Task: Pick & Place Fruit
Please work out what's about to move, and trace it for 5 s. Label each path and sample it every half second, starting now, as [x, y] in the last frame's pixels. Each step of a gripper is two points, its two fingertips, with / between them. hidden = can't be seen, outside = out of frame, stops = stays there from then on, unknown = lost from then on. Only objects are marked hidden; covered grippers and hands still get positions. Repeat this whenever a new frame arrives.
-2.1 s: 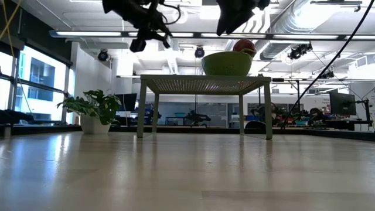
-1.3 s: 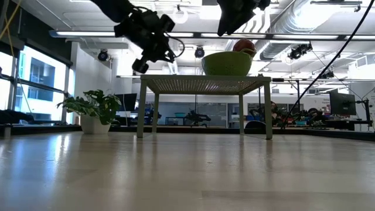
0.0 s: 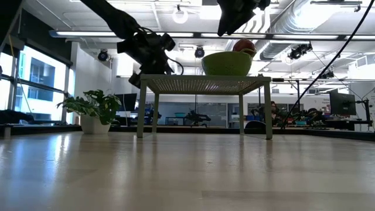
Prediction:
robot's left gripper: [169, 76]/[171, 73] [171, 77]/[174, 73] [171, 78]/[173, 73] [170, 79]/[173, 75] [170, 80]/[173, 75] [169, 82]/[175, 73] [172, 73]/[176, 65] [174, 63]/[174, 61] [163, 75]/[163, 75] [156, 76]/[156, 76] [158, 76]/[158, 76]
robot's right gripper: [222, 35]/[230, 33] [222, 35]/[230, 33] [222, 35]/[230, 33] [222, 35]/[230, 33] [222, 35]/[230, 33] [222, 35]/[230, 33] [224, 36]/[231, 34] [233, 28]/[240, 27] [253, 29]/[258, 27] [254, 23]/[259, 22] [254, 23]/[259, 23]

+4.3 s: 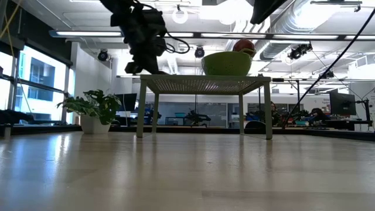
small dark fruit: [162, 74] [166, 74] [167, 74] [172, 74] [190, 73] [190, 73] [190, 73] [189, 73] [187, 73] [184, 72] [182, 72]
robot's left gripper: [157, 76]/[157, 76] [158, 76]/[158, 76] [163, 75]/[163, 75] [165, 76]/[165, 76] [167, 76]/[167, 76] [182, 59]/[182, 59] [198, 58]/[198, 58] [196, 70]/[196, 70] [192, 72]/[192, 72] stops

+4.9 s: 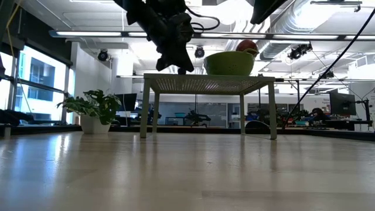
robot's left gripper: [191, 71]/[191, 71] [194, 48]/[194, 48] [170, 27]/[170, 27] [142, 20]/[142, 20] [113, 25]/[113, 25] [93, 32]/[93, 32] [88, 42]/[88, 42] [91, 33]/[91, 33] [100, 48]/[100, 48] [100, 54]/[100, 54] [99, 61]/[99, 61]
robot's right gripper: [254, 23]/[259, 23] [256, 24]/[260, 23] [279, 30]/[282, 30] [291, 25]/[292, 29] [290, 25]/[284, 35] [282, 43]/[276, 52] [282, 52]/[279, 59] [290, 55]/[286, 63] [295, 46]/[290, 55] [298, 46]/[293, 56] [301, 44]/[294, 55]

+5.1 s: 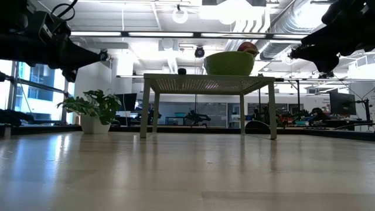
robot's right gripper: [301, 43]/[294, 55] [306, 35]/[296, 49] [305, 49]/[294, 62] [305, 48]/[294, 61] [298, 47]/[289, 58] [293, 53]/[287, 63] stops

